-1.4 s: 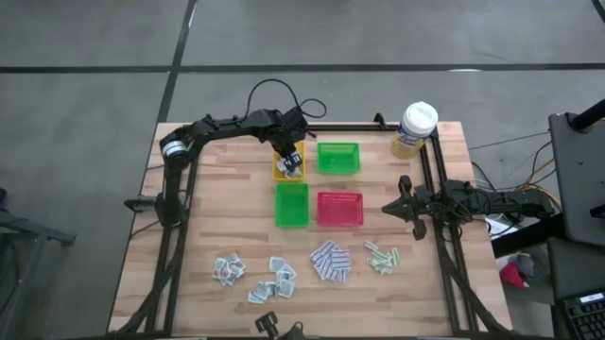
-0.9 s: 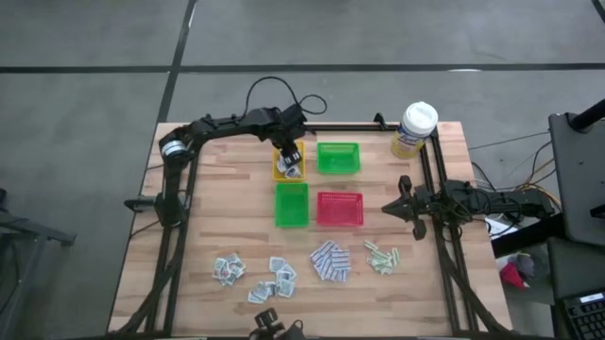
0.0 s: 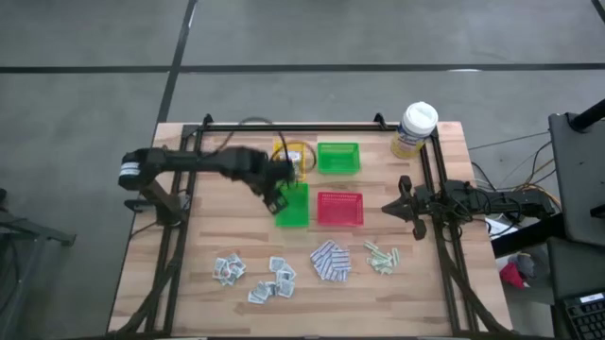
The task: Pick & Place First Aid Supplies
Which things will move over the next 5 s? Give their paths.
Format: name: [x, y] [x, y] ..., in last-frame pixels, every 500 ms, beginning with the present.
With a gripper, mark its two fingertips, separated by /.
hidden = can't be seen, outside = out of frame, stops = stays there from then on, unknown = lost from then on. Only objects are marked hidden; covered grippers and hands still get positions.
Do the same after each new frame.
white square wipe packet: [277, 264] [277, 264] [277, 264] [277, 264] hidden hidden hidden hidden hidden hidden [307, 250]
robot's left gripper: [269, 188]/[275, 196] [266, 228]/[272, 238] [264, 252]/[264, 265] [275, 262]/[275, 274] [280, 254]/[280, 266] [279, 251]/[280, 262] [279, 255]/[279, 260] [278, 257]/[278, 258] [276, 241]/[276, 241] [287, 267]/[287, 267] [310, 236]/[310, 236]

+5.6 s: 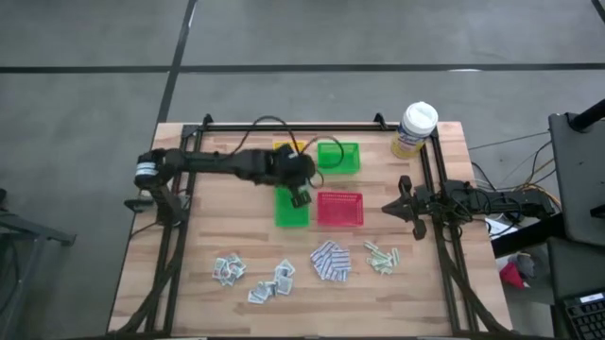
robot's left gripper: [303, 174]/[303, 174] [290, 145]/[290, 145] [289, 152]/[289, 152] [292, 155]/[292, 155] [290, 153]/[292, 158] [275, 158]/[280, 168] [268, 209]/[275, 220] [262, 245]/[269, 257] [255, 266]/[257, 281] [260, 275]/[260, 290] [264, 270]/[265, 285]

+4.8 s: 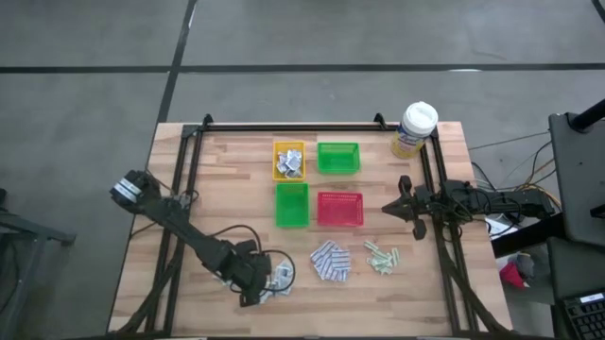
white square wipe packet: [262, 291] [262, 291] [262, 291] [262, 290] [265, 286] [271, 276] [282, 260] [290, 215] [287, 171] [290, 161] [294, 159]
robot's left gripper: [262, 272]/[263, 287] [262, 273]/[263, 287] [262, 274]/[263, 286] [262, 280]/[262, 283] [262, 280]/[262, 280] [262, 278]/[262, 278] [279, 254]/[279, 254] [286, 206]/[286, 206] [279, 166]/[279, 166] [283, 149]/[283, 149] [285, 156]/[285, 156]

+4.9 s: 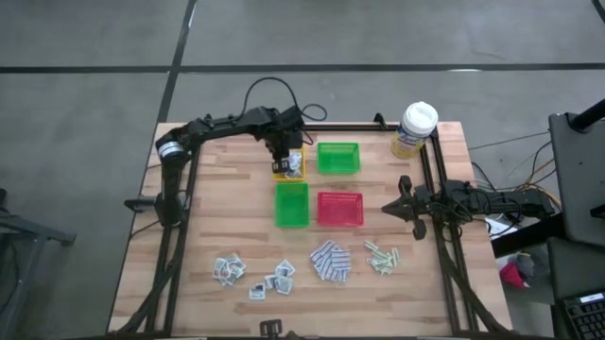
robot's left gripper: [286, 155]/[286, 155] [285, 158]/[285, 158] [282, 148]/[283, 157] [266, 188]/[269, 198] [262, 233]/[266, 243] [253, 261]/[256, 272] [254, 281]/[256, 292] [257, 280]/[258, 291] [259, 278]/[261, 289] [259, 277]/[260, 286] [260, 281]/[260, 281]

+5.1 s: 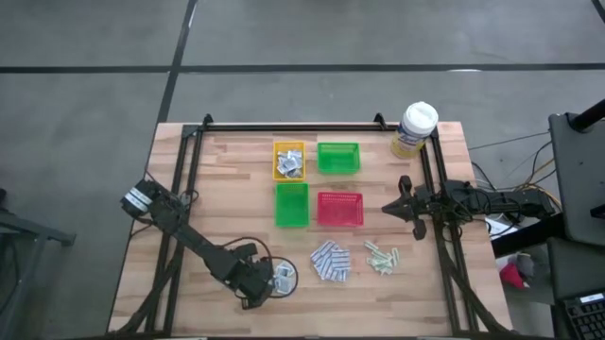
white square wipe packet: hidden hidden [276, 308] [299, 246] [295, 189] [287, 156] [289, 154] [294, 159] stops
robot's left gripper: [260, 282]/[260, 282] [254, 291]/[254, 291] [285, 300]/[285, 300] [303, 231]/[303, 231] [295, 176]/[295, 176] [283, 140]/[283, 140] [287, 145]/[287, 145] [289, 153]/[289, 153] [289, 151]/[290, 152] [281, 151]/[284, 159] [278, 200]/[281, 208]

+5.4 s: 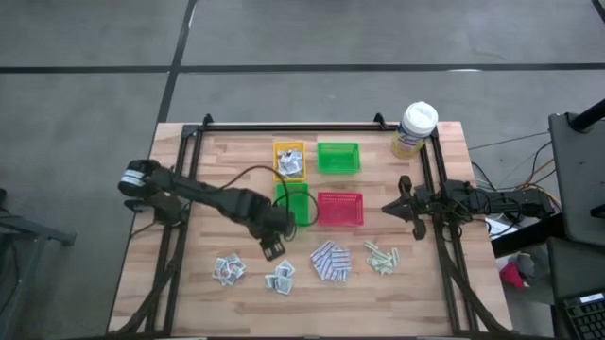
robot's left gripper: [271, 232]/[275, 241] [269, 251]/[271, 261] [284, 260]/[282, 270] [289, 258]/[287, 268] [289, 258]/[287, 267] [288, 257]/[286, 267] [286, 259]/[284, 269] [287, 259]/[285, 269] [289, 279]/[285, 289] [291, 288]/[285, 296] [292, 289]/[285, 296]

